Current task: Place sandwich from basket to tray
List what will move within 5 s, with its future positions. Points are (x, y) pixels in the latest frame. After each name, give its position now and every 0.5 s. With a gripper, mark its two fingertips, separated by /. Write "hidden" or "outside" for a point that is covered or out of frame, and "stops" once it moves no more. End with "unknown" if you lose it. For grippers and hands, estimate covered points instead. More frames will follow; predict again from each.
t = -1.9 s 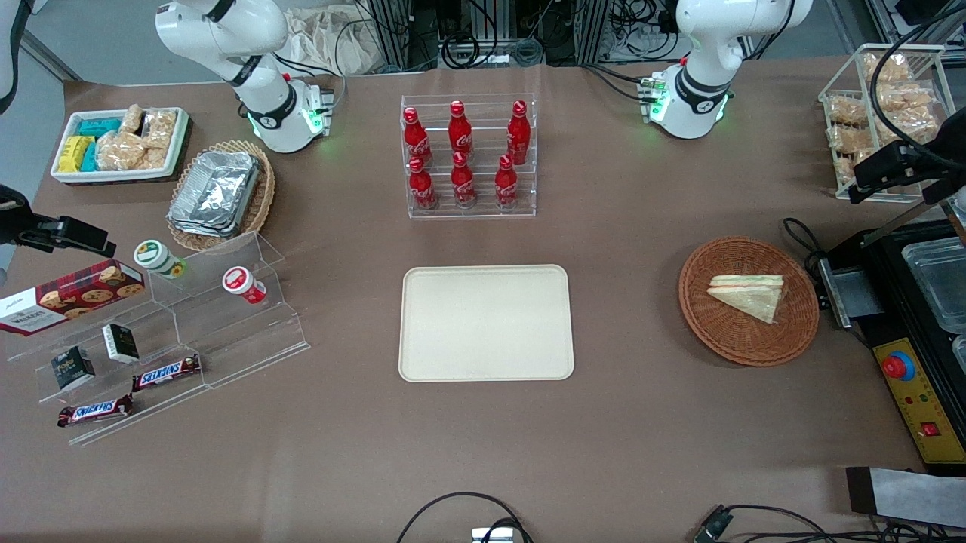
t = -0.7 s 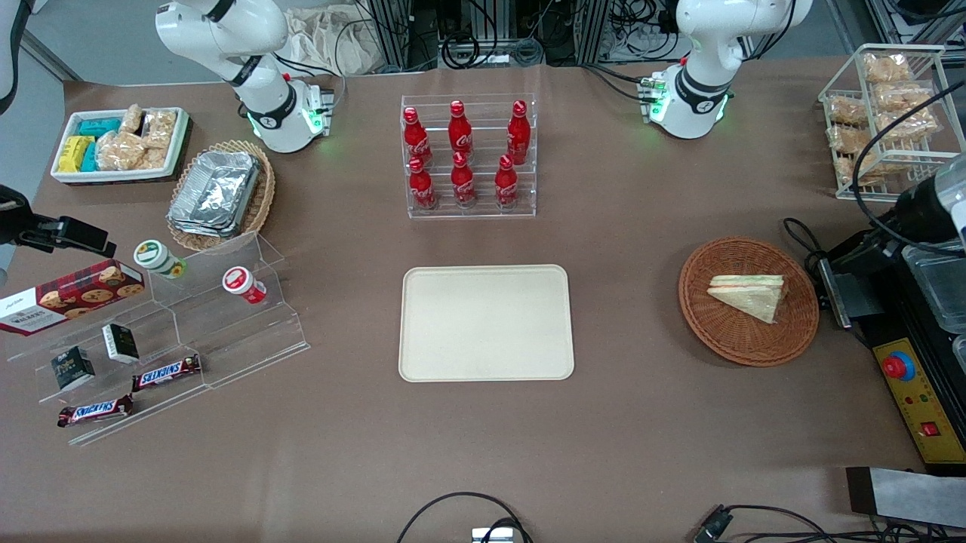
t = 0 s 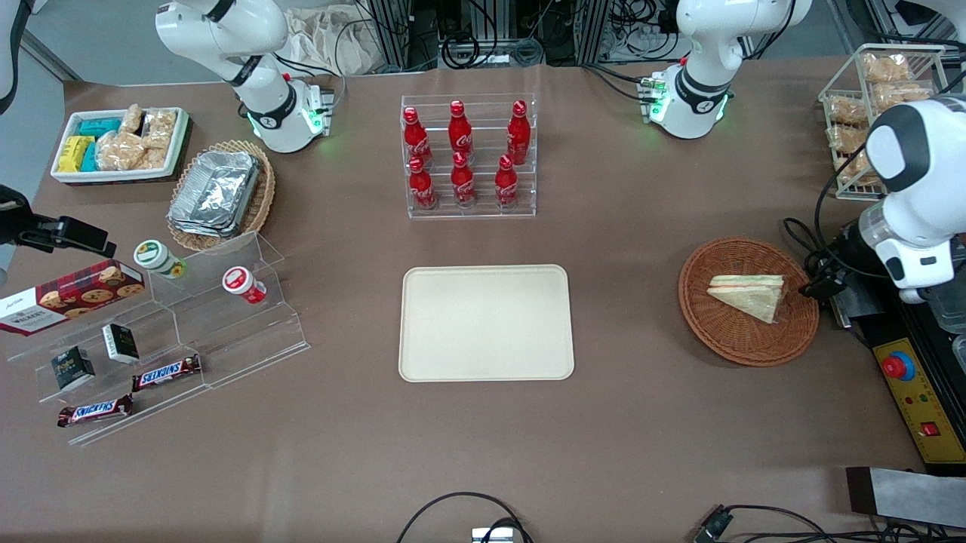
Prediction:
triangular sandwich: (750, 296) (750, 296) (750, 296) (750, 296) (750, 294) (749, 292) (735, 286) (715, 279) (665, 275) (612, 283) (578, 294)
gripper: (803, 292)/(822, 256) (782, 296)/(795, 261) (768, 301)/(780, 267) (763, 306)/(774, 273) (760, 299)/(765, 286) (763, 295)/(767, 285) (762, 280)/(771, 270) (725, 276)/(737, 270) (665, 270)/(681, 266) (609, 273)/(626, 271) (568, 286)/(585, 286)

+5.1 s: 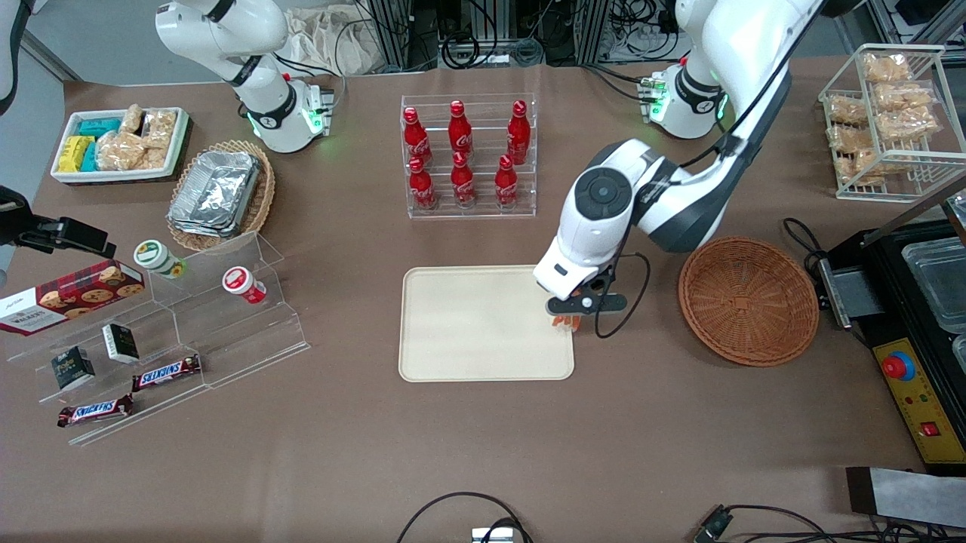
triangular sandwich: (568, 297) hidden hidden hidden hidden hidden hidden hidden (537, 303) stops
gripper: (561, 294)/(577, 293) (544, 302)/(559, 301) (541, 305)/(556, 305) (530, 300)/(544, 300) (526, 301)/(540, 301) (528, 304)/(544, 303) (519, 306)/(554, 304) (522, 312)/(564, 309) (561, 329)/(607, 318) (625, 339)/(672, 319) (666, 346)/(711, 320)

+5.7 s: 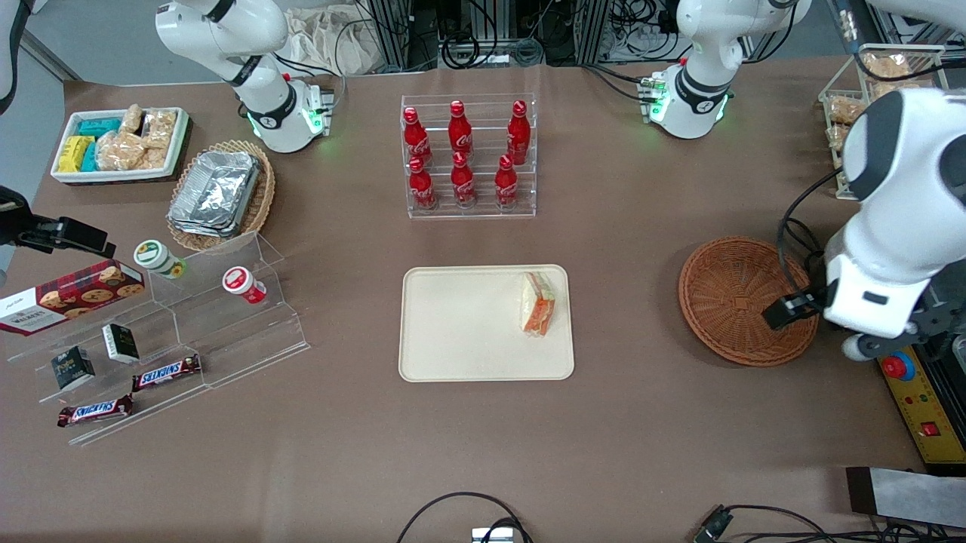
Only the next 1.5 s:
gripper: (774, 325)/(828, 302) (816, 291)/(875, 274) (840, 242)/(903, 230) (853, 212)/(918, 203)

